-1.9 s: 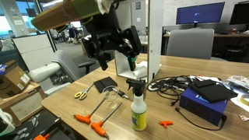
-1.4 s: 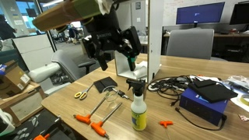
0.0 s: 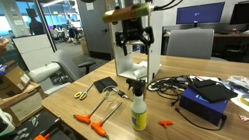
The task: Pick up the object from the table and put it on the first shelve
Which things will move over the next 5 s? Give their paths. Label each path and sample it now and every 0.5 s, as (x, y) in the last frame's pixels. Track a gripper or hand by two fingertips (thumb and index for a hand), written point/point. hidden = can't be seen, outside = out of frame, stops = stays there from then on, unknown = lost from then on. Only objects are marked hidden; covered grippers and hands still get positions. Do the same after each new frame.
black tape dispenser: (139, 88) (139, 88) (139, 88) (139, 88) (139, 88) (139, 88) (139, 88) (139, 88) (137, 87) (131, 83) (126, 79)
operator's hand: (3, 40)/(8, 41) (7, 49)/(15, 49) (11, 56)/(20, 56) (13, 60)/(22, 60) (16, 63)/(25, 64) (20, 67)/(27, 69) (16, 66)/(24, 68) (10, 64)/(18, 65) (4, 60)/(10, 61) outside outside
gripper: (147, 54)/(127, 55) (146, 68)/(129, 67) (150, 77)/(134, 76) (148, 84)/(134, 81) (145, 86)/(131, 83) (143, 91)/(131, 87) (143, 96)/(132, 92) (142, 97)/(134, 94) (141, 95)/(133, 92) (136, 89)/(128, 86) (126, 82)/(119, 80)

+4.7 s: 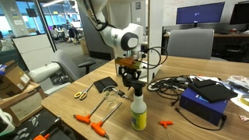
black tape dispenser: (128, 80) (124, 78) (120, 75) (119, 74) (123, 72) (126, 69) (129, 69) (132, 71) stops
operator's hand: outside outside outside (1, 64)/(4, 66) (1, 56)/(6, 60) (3, 54)/(9, 57) (6, 53)/(11, 55) (7, 53)/(13, 54) (6, 52)/(12, 53) outside outside
gripper: (132, 85)/(124, 82) (121, 80)/(114, 79) (117, 77)/(110, 76) (124, 76)/(118, 77) (128, 75)/(122, 75) (130, 71)/(124, 72) (133, 70)/(128, 71) (136, 68)/(128, 70) (138, 69)/(130, 71) (138, 71)/(129, 72) (136, 71)/(128, 72)

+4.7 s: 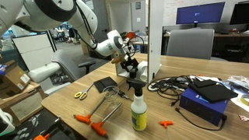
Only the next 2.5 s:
gripper: (137, 71)/(129, 72) (133, 72)/(124, 73) (123, 69)/(114, 70) (113, 57)/(101, 58) (99, 45)/(84, 46) (92, 43)/(74, 42)

